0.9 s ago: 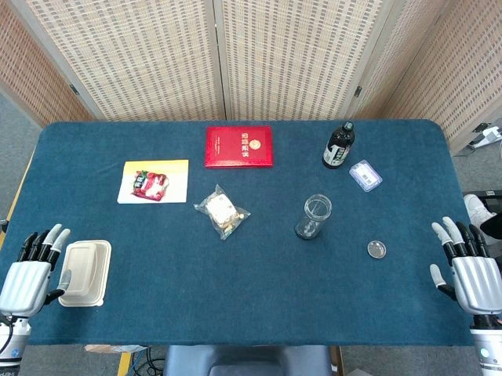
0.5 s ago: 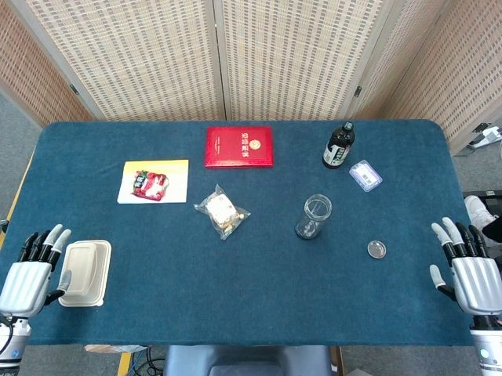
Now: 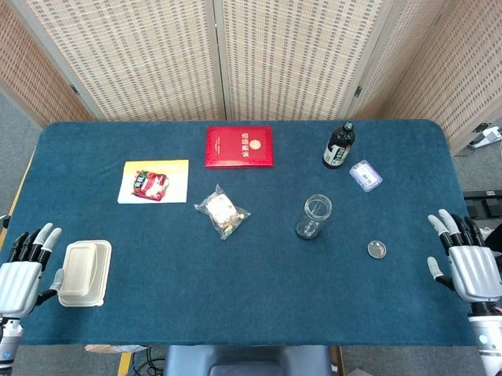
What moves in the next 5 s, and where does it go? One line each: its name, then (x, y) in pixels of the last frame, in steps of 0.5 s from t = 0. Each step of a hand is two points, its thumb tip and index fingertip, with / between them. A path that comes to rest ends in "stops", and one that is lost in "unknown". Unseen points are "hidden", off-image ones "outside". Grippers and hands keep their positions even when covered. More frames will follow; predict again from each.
left robot hand: (61, 270)/(60, 230) (56, 268)/(53, 226) (53, 266)/(50, 226) (51, 266)/(47, 224) (49, 266)/(44, 224) (46, 266)/(41, 223) (44, 266)/(37, 224) stops
right robot hand: (431, 258)/(430, 217) (423, 240)/(419, 225) (416, 245)/(412, 233) (411, 247)/(406, 233) (404, 251)/(399, 237) (393, 253)/(388, 240) (386, 254)/(380, 242) (381, 255)/(376, 247) (378, 257)/(376, 251) (376, 254)/(375, 250) (371, 246)/(369, 241)

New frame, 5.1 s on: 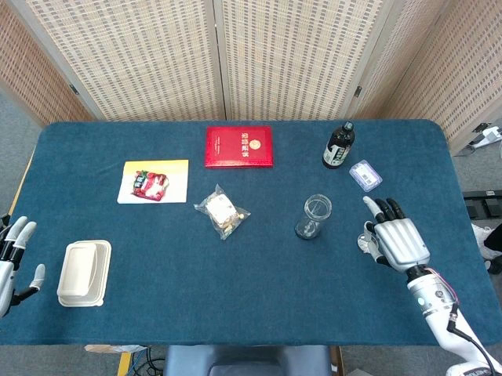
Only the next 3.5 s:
small round metal strainer: (367, 243) (352, 217) (333, 206) (323, 204) (320, 204) (321, 204) (318, 207) (318, 208)
left robot hand: (42, 266)/(35, 223) (41, 265)/(34, 223) (35, 265)/(26, 222) (31, 265)/(20, 222) stops
right robot hand: (370, 244)/(368, 239) (356, 219)/(354, 213) (335, 206)/(333, 201) (326, 204)/(324, 199) (323, 203)/(322, 198) (325, 204)/(323, 199) (327, 209)/(318, 190) (340, 220)/(329, 197)

